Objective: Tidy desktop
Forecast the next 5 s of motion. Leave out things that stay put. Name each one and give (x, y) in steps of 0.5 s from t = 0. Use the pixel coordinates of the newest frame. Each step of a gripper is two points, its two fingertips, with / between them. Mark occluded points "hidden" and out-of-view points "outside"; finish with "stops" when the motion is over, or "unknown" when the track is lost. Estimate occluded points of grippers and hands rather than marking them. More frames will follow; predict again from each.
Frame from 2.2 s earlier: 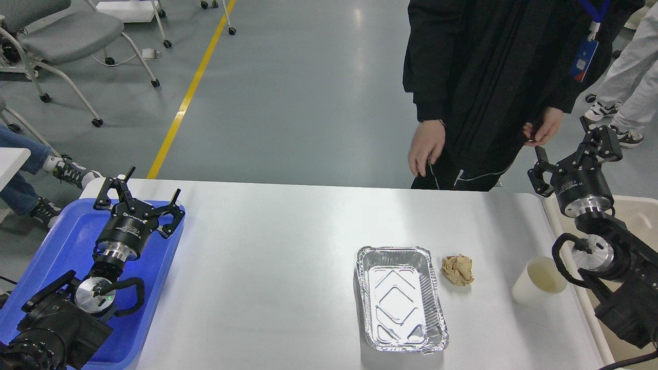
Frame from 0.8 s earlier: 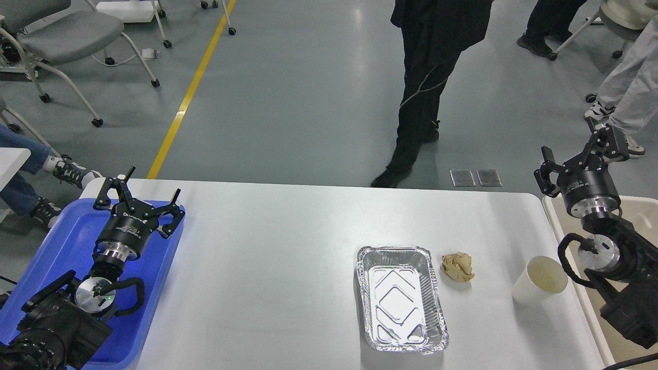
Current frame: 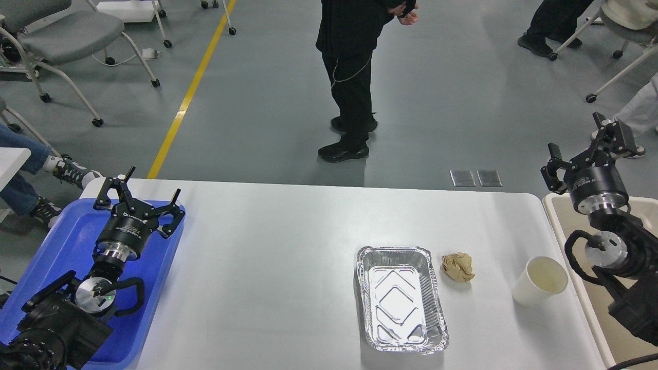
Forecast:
white paper cup: (539, 281) (539, 281) (539, 281) (539, 281) (539, 281) (539, 281) (539, 281) (538, 280) (534, 277) (512, 232) (495, 157)
robot's right gripper: (608, 113)/(564, 141) (603, 89)/(576, 126) (549, 99)/(557, 133) (534, 177)/(568, 186) (550, 237)/(588, 241) (544, 255)/(580, 258) (535, 263)/(568, 264) (539, 267)/(545, 267) (534, 264)/(534, 264) (517, 231)/(517, 231) (492, 151)/(492, 151)

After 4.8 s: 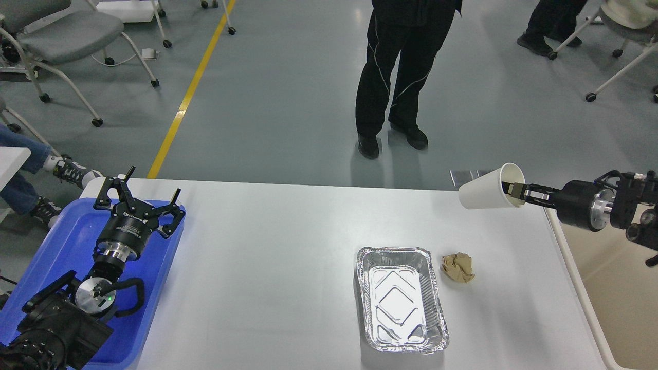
white paper cup: (493, 188) (499, 108) (562, 79) (651, 118) hidden (652, 245) (638, 268) (621, 285) hidden hidden hidden
robot's right gripper: (499, 184)/(499, 184) (505, 100)/(505, 100) (585, 71)/(585, 71) outside outside outside outside (653, 261)/outside (651, 241)/outside (650, 184)/outside outside/(656, 164)

